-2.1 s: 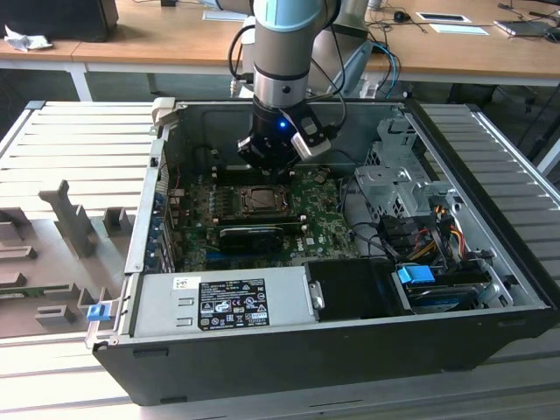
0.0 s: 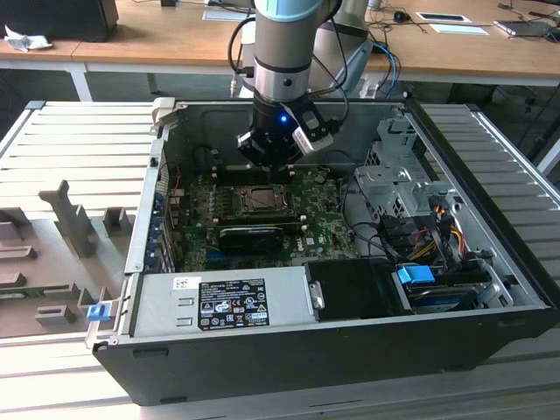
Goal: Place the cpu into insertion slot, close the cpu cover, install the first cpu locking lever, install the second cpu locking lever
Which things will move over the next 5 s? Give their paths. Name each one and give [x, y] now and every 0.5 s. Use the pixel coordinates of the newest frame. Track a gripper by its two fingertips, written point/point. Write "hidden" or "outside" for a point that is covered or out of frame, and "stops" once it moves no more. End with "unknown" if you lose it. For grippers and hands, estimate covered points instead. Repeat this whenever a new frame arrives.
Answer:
gripper: [274, 187]/[274, 187] [275, 187]/[274, 187] [275, 188]/[274, 188] [275, 189]/[275, 189] [275, 190]/[275, 190] [276, 190]/[276, 190] [278, 196]/[277, 196] [278, 200]/[278, 200] stops

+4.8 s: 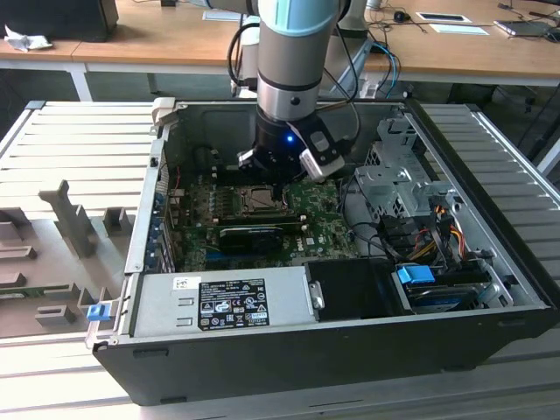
gripper: [279, 205]/[279, 205] [279, 202]/[278, 202] [279, 204]/[279, 204] [279, 207]/[279, 208] [280, 208]/[279, 208] [280, 209]/[280, 210] [280, 212]/[280, 213] [275, 214]/[274, 214] [261, 214]/[260, 214] [258, 217]/[258, 217] [253, 220]/[253, 220]

